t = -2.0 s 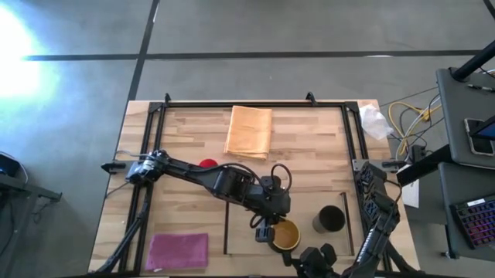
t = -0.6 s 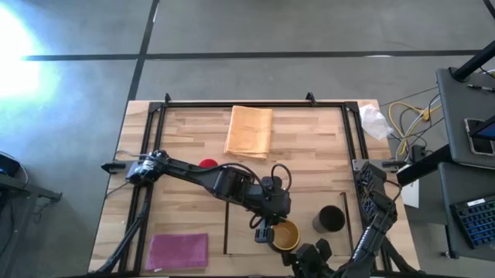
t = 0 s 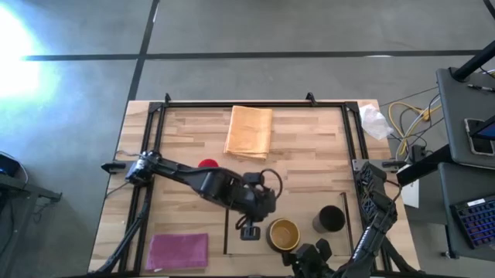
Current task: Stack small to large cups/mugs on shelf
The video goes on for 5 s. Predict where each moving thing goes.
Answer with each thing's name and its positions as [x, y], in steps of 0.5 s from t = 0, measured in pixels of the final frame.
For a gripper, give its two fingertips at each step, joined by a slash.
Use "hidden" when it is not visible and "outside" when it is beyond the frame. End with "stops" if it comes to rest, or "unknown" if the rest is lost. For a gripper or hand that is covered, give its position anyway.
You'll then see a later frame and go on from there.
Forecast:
robot's left gripper: [267, 210]/[267, 213] [271, 215]/[271, 218] [272, 218]/[272, 221] [272, 216]/[272, 219] [270, 215]/[270, 218] [269, 217]/[269, 220] [265, 218]/[265, 221] [264, 219]/[263, 221] [263, 224]/[263, 226] [269, 253]/[269, 256] [275, 260]/[275, 263]
robot's right gripper: [287, 255]/[287, 255] [286, 254]/[286, 254] [285, 253]/[285, 253] [285, 252]/[285, 252] [286, 254]/[286, 254] [286, 252]/[286, 252] [299, 267]/[299, 267] [290, 255]/[291, 255] [305, 267]/[305, 267] stops

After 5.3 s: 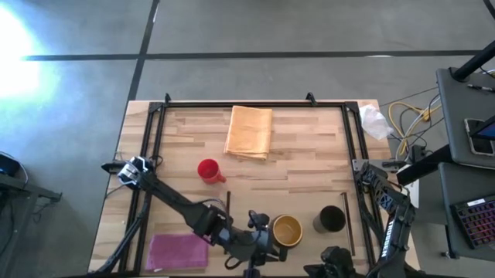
robot's left gripper: [280, 257]/[280, 260] [285, 251]/[285, 253] [274, 248]/[273, 251] [266, 224]/[266, 227] [265, 227]/[265, 230] [265, 226]/[265, 229] [266, 220]/[266, 223] [265, 219]/[265, 221] [263, 214]/[263, 217] [237, 153]/[238, 155] [204, 148]/[205, 150]
robot's right gripper: [305, 267]/[305, 267] [303, 266]/[304, 266] [302, 264]/[302, 264] [300, 232]/[300, 232] [307, 194]/[307, 194] [336, 180]/[336, 180] [321, 200]/[321, 200] [319, 206]/[319, 206] [317, 205]/[317, 205] [324, 193]/[325, 193] [327, 191]/[331, 188]

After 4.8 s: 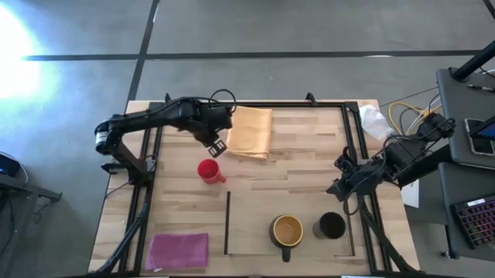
red cup with handle: [210, 171] [210, 171] [210, 171] [210, 171] [213, 172] [213, 173] [213, 173] [214, 173] [213, 175] [225, 166] [240, 185]
robot's left gripper: [210, 137]/[212, 138] [200, 157]/[201, 158] [202, 159]/[203, 160] [203, 160]/[205, 161] [207, 161]/[208, 162] [206, 158]/[212, 162] [200, 161]/[206, 164] [201, 169]/[207, 171] [205, 168]/[205, 168] [213, 151]/[213, 151] [232, 170]/[232, 170]

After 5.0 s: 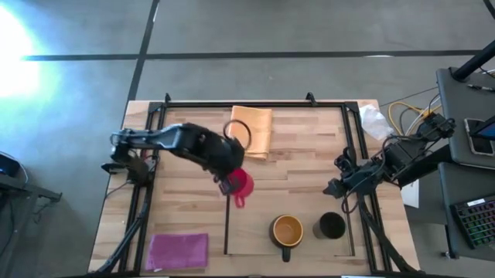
red cup with handle: [240, 185] [242, 210] [245, 231] stops
robot's left gripper: [232, 170]/[232, 170] [234, 192]/[234, 192] [238, 214]/[238, 214] [242, 218]/[242, 218] [242, 217]/[243, 221] [242, 216]/[244, 221] [243, 218]/[243, 218] [249, 217]/[249, 217] [250, 215]/[250, 215] [251, 214]/[250, 216] [249, 211]/[249, 215]

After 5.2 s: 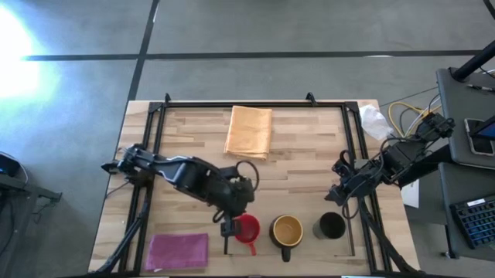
robot's left gripper: [244, 208]/[245, 212] [230, 214]/[230, 214] [221, 220]/[221, 220] [216, 224]/[216, 224] [222, 235]/[222, 235] [224, 233]/[224, 233] [232, 227]/[232, 227] [235, 223]/[235, 223] [237, 222]/[237, 222] [230, 235]/[230, 235] [228, 238]/[228, 238]
robot's right gripper: [325, 199]/[330, 195] [329, 177]/[330, 176] [327, 192]/[327, 192] [290, 231]/[290, 231] [261, 254]/[261, 254] [257, 255]/[257, 255] [255, 254]/[255, 254] [255, 253]/[255, 253] [256, 253]/[256, 253] [260, 254]/[260, 254] [257, 248]/[257, 248]

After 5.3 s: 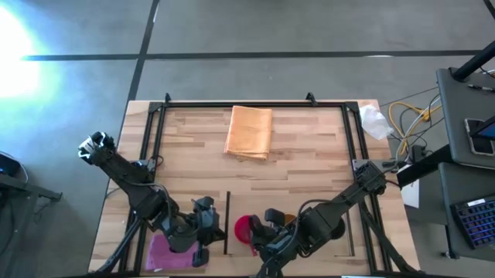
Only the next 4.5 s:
robot's left gripper: [228, 238]/[228, 238] [228, 238]/[228, 238] [233, 238]/[233, 238] [236, 231]/[236, 231] [237, 225]/[237, 225] [239, 224]/[239, 224] [237, 228]/[237, 228] [225, 250]/[225, 250] [233, 260]/[233, 260] [236, 257]/[236, 257]
robot's right gripper: [256, 248]/[256, 248] [255, 250]/[255, 250] [254, 241]/[254, 241] [254, 239]/[254, 239] [254, 239]/[254, 239] [256, 238]/[256, 238] [256, 239]/[256, 239] [266, 257]/[266, 257] [259, 257]/[259, 257] [253, 249]/[253, 249]

